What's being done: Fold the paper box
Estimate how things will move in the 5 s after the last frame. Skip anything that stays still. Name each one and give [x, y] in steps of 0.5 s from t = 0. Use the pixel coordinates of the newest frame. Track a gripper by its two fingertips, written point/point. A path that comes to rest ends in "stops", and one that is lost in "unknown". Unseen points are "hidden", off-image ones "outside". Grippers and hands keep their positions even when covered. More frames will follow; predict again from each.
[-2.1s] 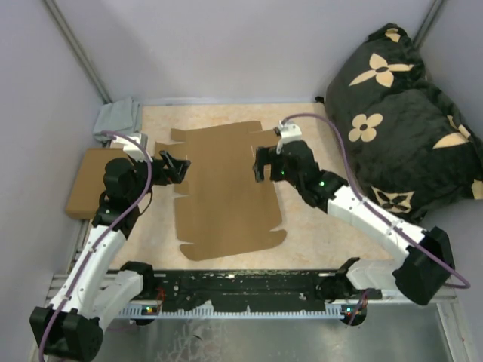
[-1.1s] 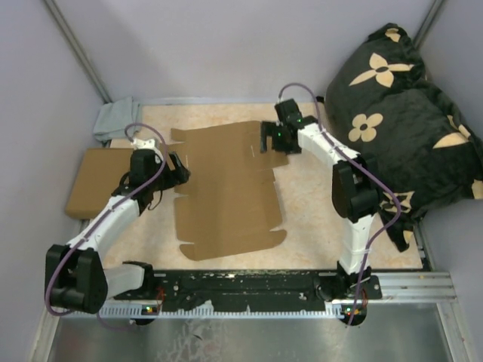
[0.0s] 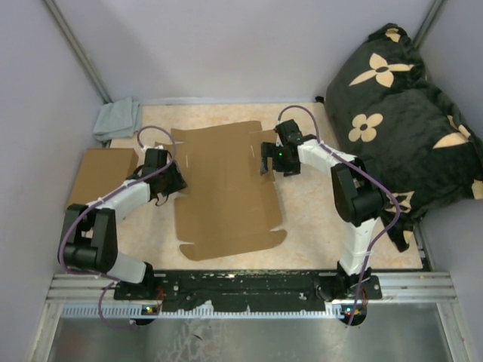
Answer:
robot's left gripper: [176, 189]/[186, 185] [185, 184]/[185, 184] [184, 176]/[184, 176] [187, 186]/[187, 186] [187, 186]/[187, 186] [187, 186]/[187, 186] [188, 186]/[188, 186] [192, 184]/[192, 184] [194, 183]/[196, 182] [198, 180]/[202, 178] [199, 179]/[205, 177]
robot's right gripper: [262, 173]/[283, 174] [261, 173]/[283, 174] [260, 173]/[281, 175] [259, 171]/[279, 173] [253, 172]/[274, 173] [251, 171]/[272, 172] [238, 165]/[257, 166] [229, 179]/[247, 181] stops

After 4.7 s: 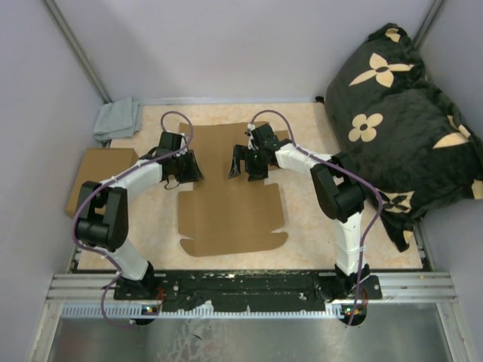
robot's left gripper: [198, 179]/[203, 178] [199, 175]/[208, 172] [196, 174]/[202, 172] [169, 178]/[169, 178] [193, 184]/[193, 184] [202, 180]/[202, 180] [196, 176]/[196, 176] [169, 133]/[179, 128] [175, 128]/[183, 123] [180, 130]/[187, 127] [189, 129]/[189, 129]
robot's right gripper: [229, 178]/[247, 180] [229, 178]/[247, 180] [229, 178]/[247, 180] [229, 178]/[247, 180] [229, 178]/[247, 180] [230, 178]/[248, 180] [236, 160]/[256, 161] [260, 104]/[282, 107] [257, 121]/[277, 123] stops

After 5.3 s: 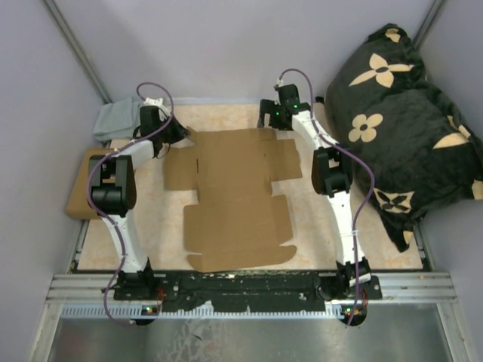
robot's left gripper: [189, 132]/[189, 132] [189, 122]/[189, 122] [189, 122]/[189, 122] [189, 125]/[189, 125] [197, 126]/[197, 126] [201, 128]/[205, 127] [192, 133]/[196, 131] [186, 137]/[190, 135] [196, 134]/[199, 132] [204, 133]/[207, 132] [210, 132]/[213, 130]
robot's right gripper: [258, 127]/[278, 129] [258, 132]/[278, 134] [257, 131]/[275, 133] [264, 128]/[273, 129] [254, 124]/[268, 125] [251, 134]/[266, 134] [252, 134]/[267, 134] [253, 134]/[268, 135] [250, 135]/[266, 136] [247, 134]/[263, 134] [244, 135]/[260, 135]

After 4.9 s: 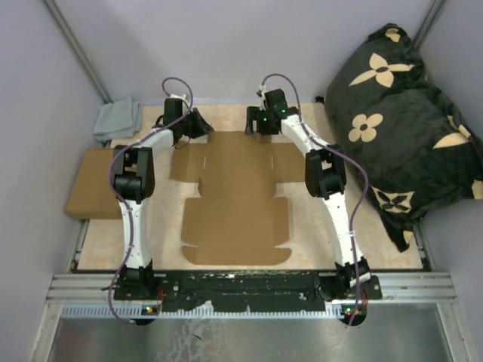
robot's left gripper: [210, 131]/[213, 130] [213, 132]/[217, 130] [213, 133]/[217, 131] [212, 134]/[216, 132] [208, 128]/[213, 125] [178, 121]/[178, 121] [193, 127]/[193, 127] [215, 127]/[215, 127] [207, 125]/[207, 125] [181, 124]/[181, 124] [206, 133]/[206, 133]

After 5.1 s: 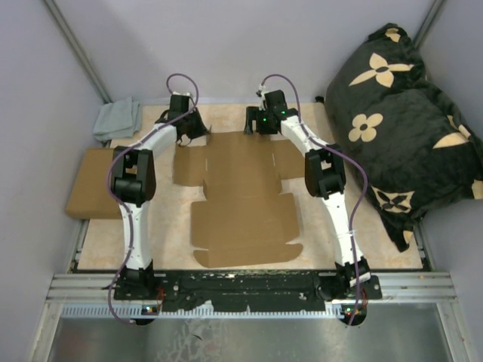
flat brown cardboard box blank: [243, 200] [242, 200] [246, 202] [248, 201] [248, 201] [248, 201] [247, 198] [244, 194] [237, 210] [239, 209] [243, 207]
robot's left gripper: [208, 133]/[208, 133] [216, 137]/[216, 137] [207, 132]/[209, 131] [190, 117]/[193, 116] [190, 128]/[193, 127] [190, 133]/[192, 132] [198, 129]/[203, 129] [202, 115]/[211, 117] [210, 128]/[219, 134] [218, 148]/[223, 152] [223, 154]/[224, 154]
robot's right gripper: [243, 135]/[259, 134] [243, 135]/[259, 134] [243, 135]/[261, 134] [258, 128]/[279, 126] [263, 127]/[280, 124] [267, 136]/[278, 134] [278, 137]/[278, 137] [276, 123]/[276, 123] [271, 144]/[271, 144] [270, 143]/[270, 143] [272, 153]/[290, 144]

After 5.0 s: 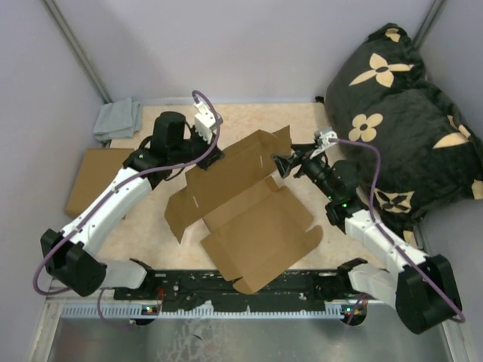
flat brown cardboard box blank: [243, 207] [252, 213] [257, 215] [252, 211] [249, 213] [250, 214] [250, 215] [252, 215] stops
robot's left gripper: [224, 155]/[224, 155] [229, 171]/[229, 171] [220, 176]/[220, 176] [221, 166]/[221, 166] [230, 166]/[230, 166] [230, 165]/[230, 165] [231, 170]/[231, 170] [233, 173]/[233, 173] [236, 172]/[236, 172] stops
robot's right gripper: [273, 153]/[291, 144] [307, 147]/[310, 147] [294, 127]/[298, 128] [278, 128]/[281, 128] [277, 155]/[280, 155] [278, 161]/[283, 159] [275, 169]/[280, 164] [275, 167]/[282, 158] [271, 165]/[275, 154] [264, 173]/[270, 163] [271, 170]/[276, 159]

